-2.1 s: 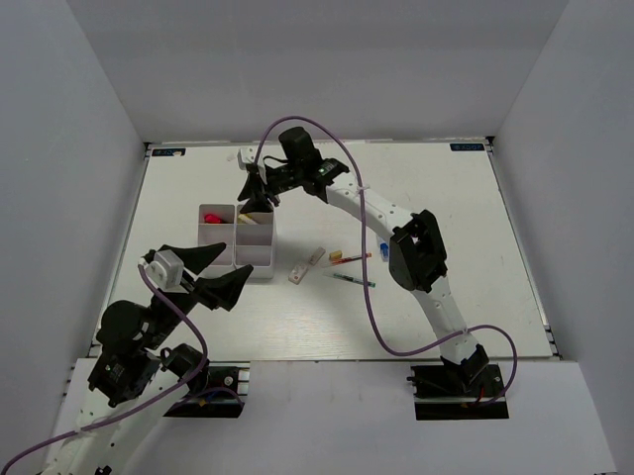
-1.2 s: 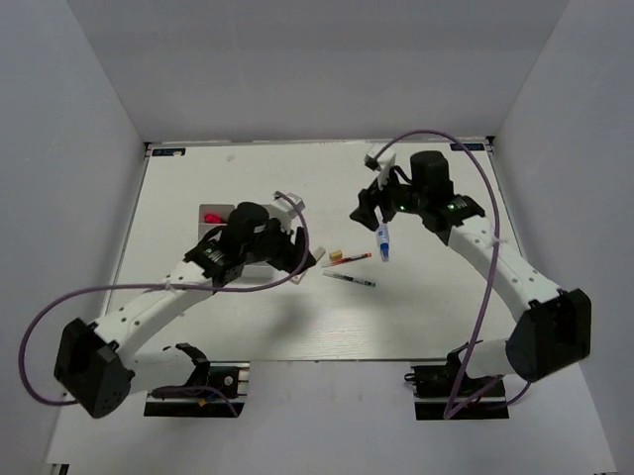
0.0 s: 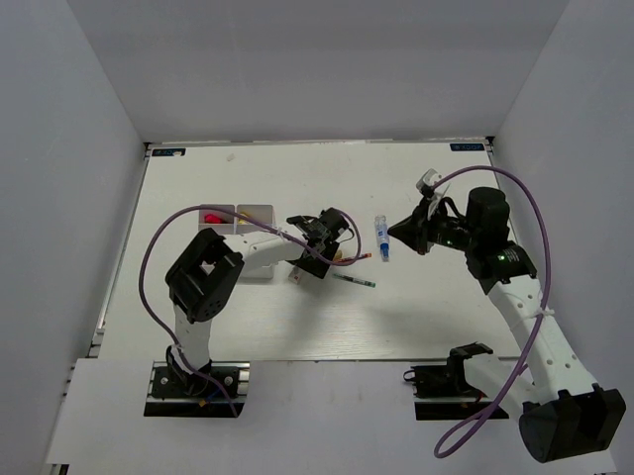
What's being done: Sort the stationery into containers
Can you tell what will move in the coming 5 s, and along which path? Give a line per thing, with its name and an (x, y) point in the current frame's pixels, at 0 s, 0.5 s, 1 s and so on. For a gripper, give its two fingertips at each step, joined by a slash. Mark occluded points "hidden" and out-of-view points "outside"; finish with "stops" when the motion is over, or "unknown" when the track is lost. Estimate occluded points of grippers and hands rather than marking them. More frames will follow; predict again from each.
robot's left gripper: (293, 262)/(314, 273) (294, 264)/(308, 271) (306, 262)/(316, 267) (255, 223)/(268, 223) (209, 224)/(219, 217) (201, 236)/(208, 227) (202, 234)/(208, 225) (201, 236)/(215, 214) (230, 211)/(259, 199) (247, 237)/(273, 246) (245, 237)/(273, 251)
robot's right gripper: (388, 229)/(388, 229) (391, 230)/(391, 229) (393, 230)/(393, 229) (394, 232)/(394, 232) (394, 234)/(394, 234) (395, 235)/(395, 235) (395, 235)/(395, 235) (393, 238)/(396, 234) (384, 252)/(390, 242) (371, 252)/(374, 242) (371, 221)/(384, 209)

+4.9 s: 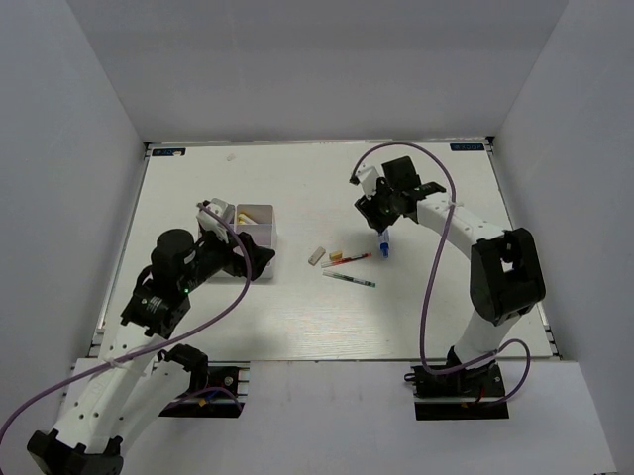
clear glue bottle with blue cap: (382, 238) (382, 238) (382, 238) (382, 241) (332, 237) (265, 230) (213, 225) (218, 225) (233, 225) (238, 230) (243, 233)
robot's left gripper: (246, 237)/(273, 251) (244, 237)/(271, 251) (243, 237)/(270, 252) (243, 237)/(270, 251) (245, 240)/(270, 263) (243, 243)/(266, 274) (242, 245)/(265, 279) stops
robot's right gripper: (370, 225)/(381, 213) (371, 220)/(388, 210) (375, 230)/(391, 223) (372, 234)/(381, 230) (318, 204)/(322, 196) (247, 233)/(246, 222) (198, 229)/(197, 218) (210, 228)/(208, 217) (220, 228)/(219, 217) (225, 234)/(224, 224) (233, 235)/(232, 225)

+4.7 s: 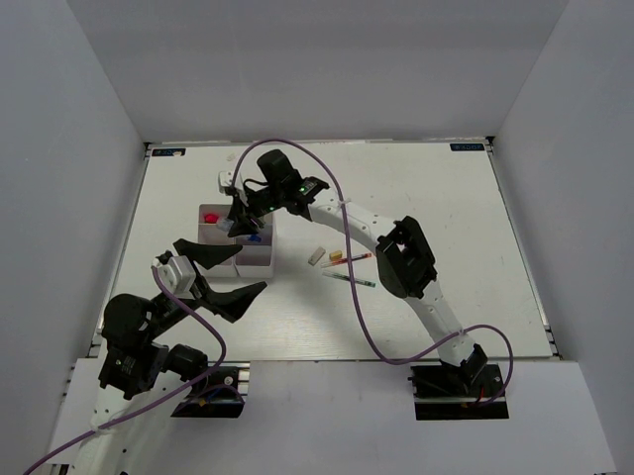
clear glue bottle with blue cap: (240, 231) (245, 235) (251, 239) (253, 240) hidden hidden hidden hidden hidden hidden (253, 240)
robot's left gripper: (242, 245)/(265, 280) (242, 245)/(265, 279) (242, 245)/(265, 278) (255, 237)/(275, 259) (301, 227)/(322, 235) (303, 247)/(326, 256) (308, 247)/(323, 253) (313, 251)/(319, 253) (286, 221)/(293, 222) (221, 242)/(228, 238) (201, 249)/(206, 243)
robot's right gripper: (228, 234)/(227, 224) (236, 237)/(234, 227) (238, 238)/(236, 221) (277, 211)/(277, 211) (368, 237)/(383, 225) (394, 224)/(394, 224) (398, 227)/(398, 227) (399, 231)/(404, 227) (393, 248)/(405, 227) (401, 241)/(402, 238) (402, 242)/(404, 237)

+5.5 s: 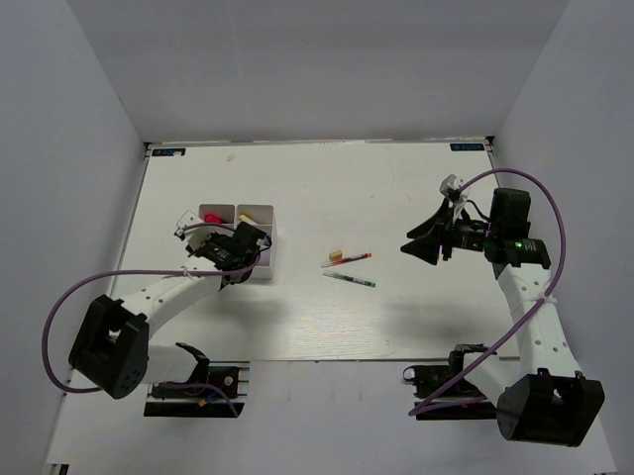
small yellow eraser: (336, 255) (336, 255) (336, 255) (336, 255) (336, 255) (336, 255) (335, 255) (320, 257) (251, 252) (228, 248) (224, 257)
robot's left gripper: (203, 251)/(208, 245) (201, 253)/(212, 239) (220, 234)/(250, 218) (225, 234)/(258, 240) (226, 239)/(259, 247) (225, 238)/(258, 248) (225, 238)/(258, 248) (223, 239)/(256, 248) (217, 244)/(247, 269) (225, 247)/(253, 276) (226, 247)/(253, 276)
robot's right gripper: (401, 246)/(407, 234) (399, 256)/(408, 236) (394, 247)/(398, 233) (358, 259)/(356, 242) (339, 253)/(336, 241) (338, 259)/(335, 247) (335, 255)/(333, 250) (329, 257)/(327, 253) (251, 255)/(249, 251) (214, 262)/(214, 258) (214, 254)/(214, 247)

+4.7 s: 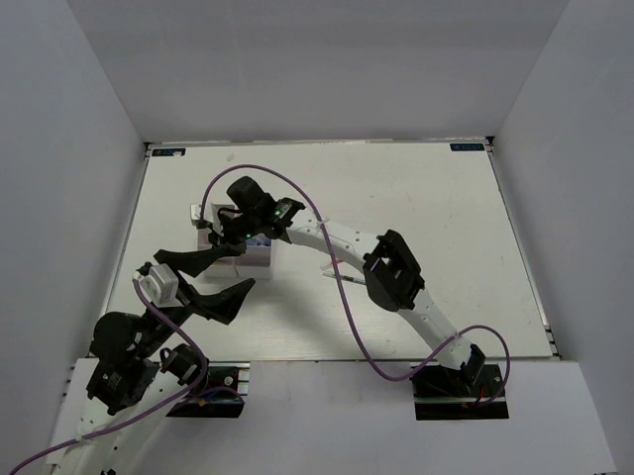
small yellow eraser: (217, 245) (227, 260) hidden hidden hidden hidden hidden hidden hidden hidden hidden
red pen: (345, 258) (345, 258) (345, 258) (345, 258) (345, 258) (345, 258) (345, 258) (344, 258) (306, 233) (250, 246) (244, 255)
robot's left gripper: (225, 247)/(253, 276) (226, 247)/(254, 276) (239, 251)/(255, 268) (256, 249)/(277, 270) (255, 249)/(276, 270) (254, 249)/(276, 270) (254, 249)/(276, 270) (253, 249)/(275, 269) (251, 251)/(272, 275) (255, 256)/(272, 286) (255, 257)/(272, 287)
robot's right gripper: (213, 256)/(212, 252) (214, 257)/(214, 245) (248, 236)/(248, 236) (345, 262)/(346, 249) (348, 268)/(345, 252) (338, 260)/(333, 245) (340, 267)/(335, 255) (336, 260)/(336, 260) (297, 234)/(297, 234) (242, 244)/(242, 244) (232, 253)/(232, 253)

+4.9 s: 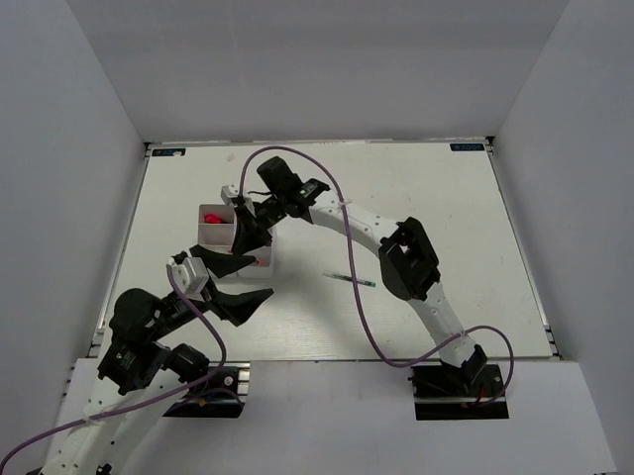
green pen: (350, 279) (350, 279) (350, 279) (350, 279) (350, 279) (352, 278) (342, 277) (289, 254) (244, 245) (244, 247) (252, 259)
robot's left gripper: (256, 257)/(273, 287) (255, 257)/(272, 287) (255, 256)/(272, 287) (267, 263)/(271, 269) (257, 252)/(277, 267) (254, 251)/(274, 266) (253, 251)/(272, 266) (253, 255)/(269, 277) stops
robot's right gripper: (232, 254)/(232, 254) (236, 247)/(236, 247) (247, 257)/(244, 250) (292, 237)/(292, 230) (336, 271)/(341, 254) (340, 277)/(345, 262) (334, 274)/(334, 274) (273, 236)/(273, 236) (236, 241)/(236, 241) (236, 247)/(236, 247) (247, 259)/(243, 249)

